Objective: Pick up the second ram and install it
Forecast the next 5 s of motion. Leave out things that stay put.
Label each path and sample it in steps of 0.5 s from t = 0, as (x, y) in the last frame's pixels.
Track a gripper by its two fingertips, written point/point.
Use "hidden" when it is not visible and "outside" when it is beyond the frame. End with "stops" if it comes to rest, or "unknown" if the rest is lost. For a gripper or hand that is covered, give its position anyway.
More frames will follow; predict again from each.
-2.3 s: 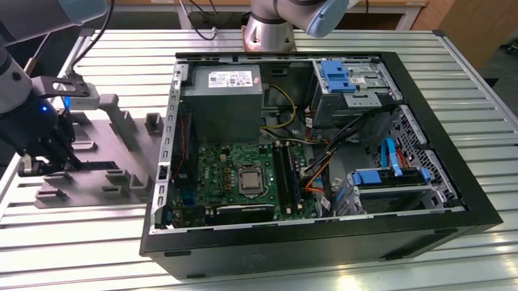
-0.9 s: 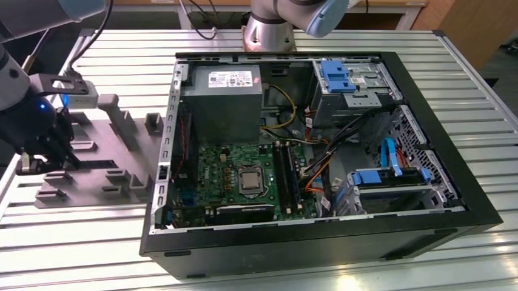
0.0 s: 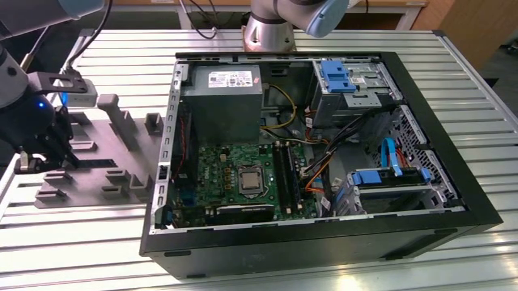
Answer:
RAM stick: (70, 165) (69, 165) (69, 164) (69, 164) (69, 163) (68, 163) (67, 162) (65, 160) (64, 159) stops

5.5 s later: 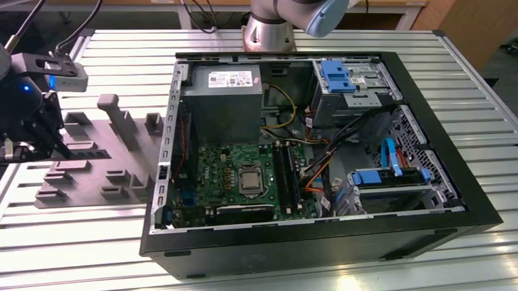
RAM stick: (61, 156) (60, 155) (59, 154) (59, 153) (58, 152) (57, 151) (56, 150) (55, 149) stops
gripper: (67, 159)/(67, 161) (66, 158)/(66, 160) (66, 158)/(65, 159) (65, 157)/(64, 159) (64, 156)/(63, 158) (63, 155)/(62, 157) (62, 154)/(61, 156) (61, 153)/(60, 155) stops

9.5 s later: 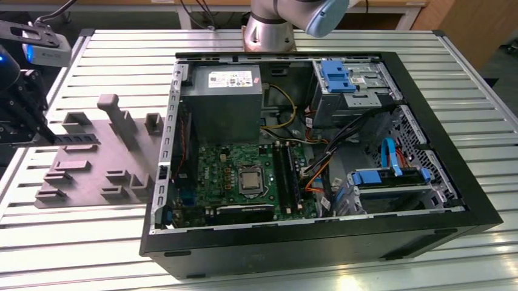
RAM stick: (46, 140) (46, 140) (45, 139) (44, 139) (43, 137) (42, 135) (40, 133) (38, 131) (36, 129) (34, 128) (33, 126)
gripper: (53, 145)/(52, 147) (52, 144)/(51, 146) (51, 144)/(51, 146) (51, 143)/(50, 145) (50, 142)/(49, 144) (48, 140)/(47, 143) (46, 138)/(45, 140) (44, 136)/(43, 138) (43, 135)/(41, 137) stops

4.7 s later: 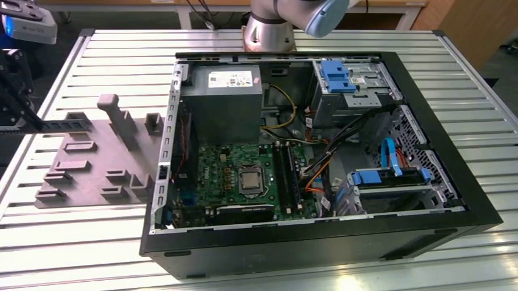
RAM stick: (33, 127) (32, 126) (32, 125) (31, 124) (30, 124) (27, 122) (25, 120) (23, 118) (21, 115) (20, 113) (17, 111)
gripper: (40, 133)/(39, 135) (39, 132)/(38, 134) (39, 131)/(38, 133) (38, 131)/(37, 133) (37, 130)/(36, 132) (35, 128)/(34, 130) (33, 126)/(32, 128) (31, 124)/(30, 126) (29, 122)/(28, 124) (27, 120)/(26, 122) (25, 117)/(24, 120)

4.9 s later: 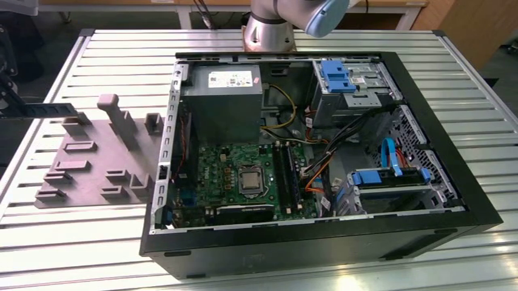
RAM stick: (18, 112) (15, 109) (12, 106) (11, 103) (9, 101) (7, 99) (5, 97) (4, 95) (3, 94) stops
gripper: (25, 118)/(24, 120) (23, 116)/(22, 118) (20, 113)/(19, 115) (18, 111)/(17, 113) (16, 109)/(15, 111) (14, 107)/(13, 109) (12, 105)/(11, 107) (11, 104)/(9, 106) (9, 103)/(8, 105) (8, 101)/(6, 103) (6, 100)/(5, 102)

